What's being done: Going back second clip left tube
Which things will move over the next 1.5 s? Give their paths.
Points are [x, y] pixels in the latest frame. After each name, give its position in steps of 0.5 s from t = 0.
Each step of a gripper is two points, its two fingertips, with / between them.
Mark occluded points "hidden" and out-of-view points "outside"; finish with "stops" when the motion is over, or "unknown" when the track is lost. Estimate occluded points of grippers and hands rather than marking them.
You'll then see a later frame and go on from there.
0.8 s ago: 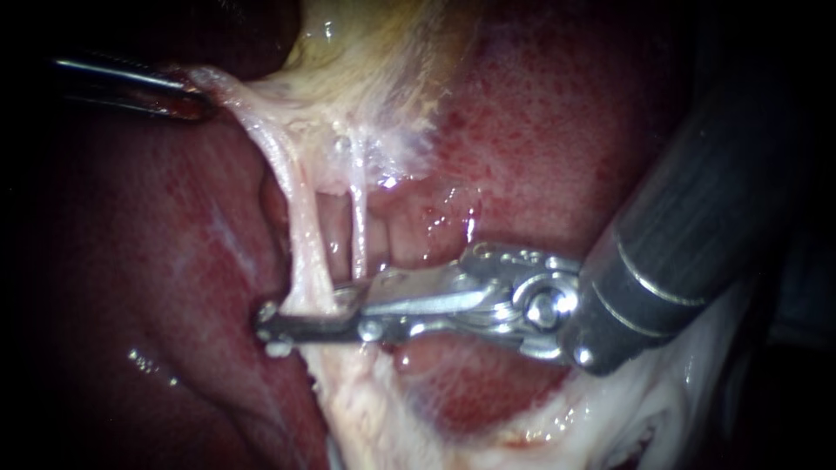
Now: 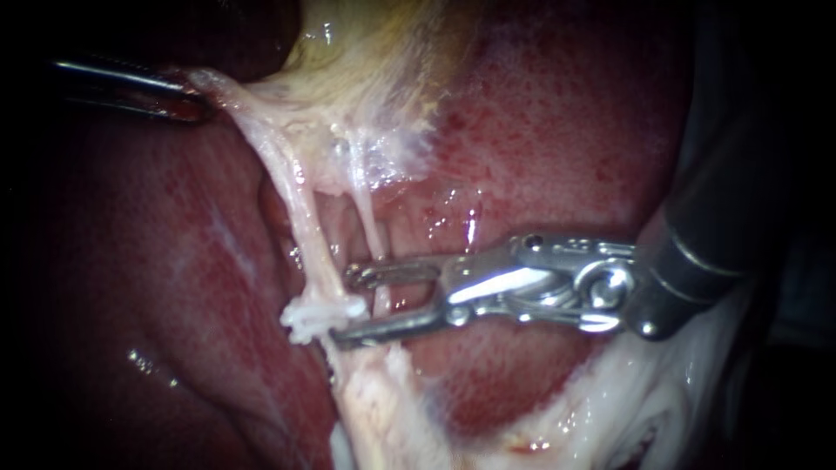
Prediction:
white surgical clip: [324, 311] [321, 313] [336, 321] [358, 332]
white surgical clip: [321, 325] [322, 326] [337, 334] [359, 345]
yellowish gallbladder: [359, 76] [358, 77] [371, 81] [388, 85]
thick pale tube (cystic duct): [304, 230] [304, 231] [328, 244] [363, 261]
thin pale tube (cystic artery): [372, 235] [364, 236] [379, 244] [401, 255]
left gripper: [212, 90]/[210, 112] [211, 91]/[210, 113] [240, 114]/[238, 135] [281, 145]/[277, 166]
right gripper: [347, 274]/[332, 338] [443, 247]/[439, 332] [507, 229]/[509, 315] [515, 231]/[517, 317]

